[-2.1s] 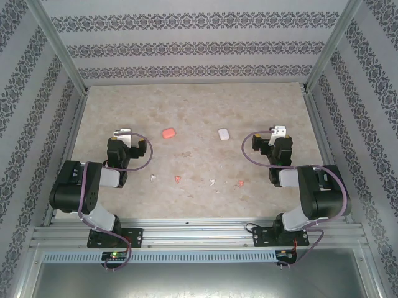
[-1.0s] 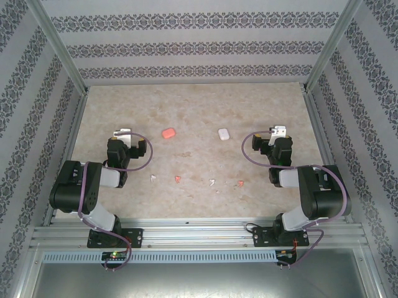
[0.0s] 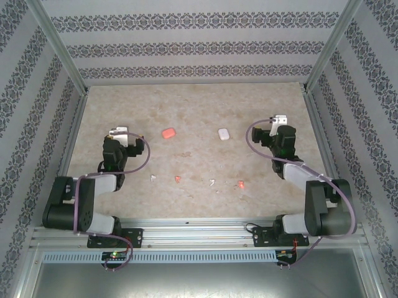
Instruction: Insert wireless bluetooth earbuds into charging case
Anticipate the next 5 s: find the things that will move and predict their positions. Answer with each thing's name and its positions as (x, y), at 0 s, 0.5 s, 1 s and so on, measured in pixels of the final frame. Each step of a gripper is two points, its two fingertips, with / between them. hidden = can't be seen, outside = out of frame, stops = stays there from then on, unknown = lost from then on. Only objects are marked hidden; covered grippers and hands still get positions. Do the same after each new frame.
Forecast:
pink charging case: (169, 133) (169, 133) (169, 133) (169, 133) (169, 133) (169, 133) (172, 135) (182, 139) (191, 143) (194, 142) (195, 142)
robot's left gripper: (116, 134)/(138, 135) (116, 126)/(133, 123) (136, 149)/(150, 145) (148, 143)/(160, 139) (158, 137)/(173, 131) (161, 137)/(175, 132) (161, 135)/(173, 132) (166, 140)/(177, 141) (188, 141)/(196, 149) (194, 140)/(201, 148) (194, 138)/(202, 147)
robot's right gripper: (258, 126)/(279, 126) (227, 127)/(246, 125) (216, 137)/(231, 136) (212, 133)/(227, 134) (207, 135)/(221, 136) (206, 135)/(220, 136) (209, 137)/(223, 139) (211, 132)/(223, 137) (203, 136)/(213, 142) (196, 140)/(204, 145) (197, 143)/(199, 144)

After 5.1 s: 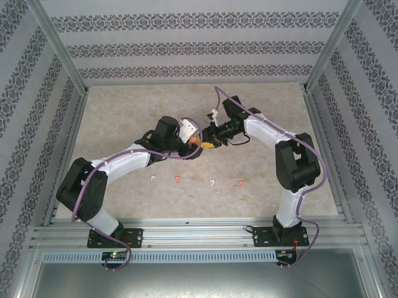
pink charging case: (195, 142) (199, 133) (195, 122) (192, 125) (192, 125) (191, 125) (191, 125) (191, 124) (187, 120) (183, 113) (181, 111)
robot's left gripper: (193, 138)/(202, 147) (185, 125)/(198, 134) (182, 124)/(188, 128) (185, 124)/(188, 126) (188, 125)/(190, 127) (188, 126)/(189, 127) (188, 126)/(189, 127) (188, 126)/(189, 127) (183, 124)/(185, 125) (180, 115)/(182, 117) (177, 116)/(179, 117)
robot's right gripper: (197, 143)/(199, 144) (200, 133)/(202, 134) (198, 123)/(199, 123) (194, 127)/(195, 127) (193, 126)/(194, 125) (193, 126)/(194, 126) (191, 124)/(193, 124) (194, 119)/(198, 119) (197, 119)/(203, 125) (192, 110)/(197, 120) (192, 107)/(197, 117)

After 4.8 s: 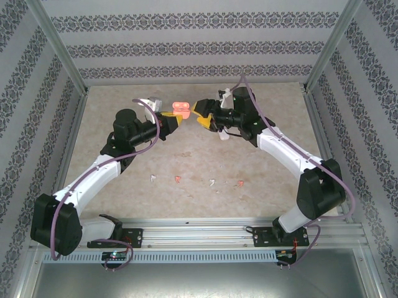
pink charging case: (181, 110) (180, 111) (182, 109) (183, 109) (185, 110) (186, 111) (187, 112) (186, 112) (176, 117) (159, 127) (150, 137)
robot's left gripper: (178, 114)/(180, 115) (178, 115)/(180, 116) (179, 113)/(181, 114) (181, 113)/(183, 114) (175, 116)/(185, 124) (178, 121)/(185, 130) (184, 115)/(187, 120) (186, 116)/(187, 118) (178, 120)/(179, 122) (153, 133)/(156, 134) (146, 144)/(149, 145)
robot's right gripper: (191, 109)/(196, 118) (190, 104)/(194, 114) (184, 105)/(187, 115) (184, 106)/(185, 111) (187, 108)/(189, 111) (190, 107)/(192, 110) (189, 109)/(191, 111) (188, 110)/(190, 112) (186, 115)/(191, 121) (185, 154)/(194, 157) (173, 177)/(183, 177)

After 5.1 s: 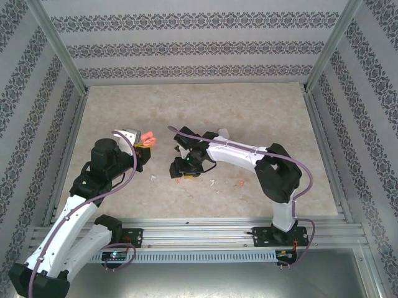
pink charging case: (148, 139) (148, 141) (147, 143) (147, 143) (148, 144) (150, 146) (156, 146) (163, 137) (170, 133) (172, 131) (172, 130)
pink earbud: (177, 179) (178, 179) (178, 179) (178, 179) (178, 179) (178, 179) hidden hidden hidden hidden (170, 130)
robot's left gripper: (146, 145)/(149, 147) (145, 147)/(148, 149) (145, 149)/(148, 150) (145, 149)/(148, 150) (146, 150)/(149, 151) (147, 152)/(150, 154) (154, 153)/(156, 155) (162, 143)/(165, 145) (169, 137)/(172, 139) stops
robot's right gripper: (173, 177)/(183, 177) (171, 180)/(180, 179) (171, 180)/(181, 179) (172, 180)/(179, 179) (173, 180)/(179, 179) (176, 178)/(180, 177) (178, 163)/(182, 162) (182, 137)/(187, 136) (174, 129)/(178, 127) (169, 129)/(172, 127) (167, 131)/(170, 129)

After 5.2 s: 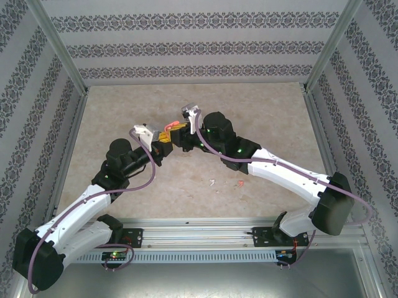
pink charging case: (172, 130) (172, 129) (173, 130) (173, 130) (173, 130) (173, 130) (172, 130) (172, 130) (171, 130) (170, 136) (169, 139)
pink earbud: (170, 130) (169, 130) (169, 130) (170, 130) (170, 130) (169, 130) (169, 131) (179, 145) (211, 184) (211, 183) hidden
robot's left gripper: (172, 135)/(174, 137) (171, 134)/(174, 136) (171, 134)/(174, 136) (171, 134)/(174, 136) (171, 135)/(174, 137) (171, 135)/(174, 137) (171, 135)/(174, 136) (171, 135)/(174, 136) (170, 135)/(173, 137) (168, 142)/(171, 143) (167, 145)/(169, 146)
robot's right gripper: (168, 131)/(171, 129) (168, 131)/(171, 129) (168, 132)/(171, 129) (167, 132)/(171, 129) (166, 134)/(171, 130) (164, 136)/(172, 130) (165, 134)/(173, 129) (169, 131)/(177, 129) (177, 131)/(185, 131) (199, 158)/(205, 158) (203, 182)/(211, 182)

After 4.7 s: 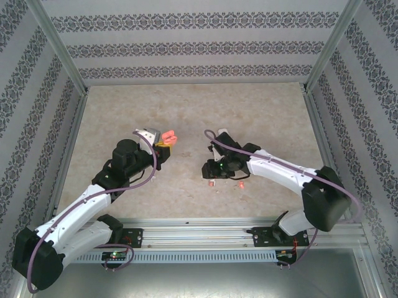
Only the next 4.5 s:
pink earbud: (211, 183) hidden hidden hidden hidden (198, 179) (198, 181) stops
robot's right gripper: (203, 174)/(211, 174) (203, 183)/(212, 183) (201, 186)/(210, 185) (177, 174)/(185, 174) (184, 166)/(191, 166) (189, 174)/(195, 174) (192, 180)/(199, 180) stops

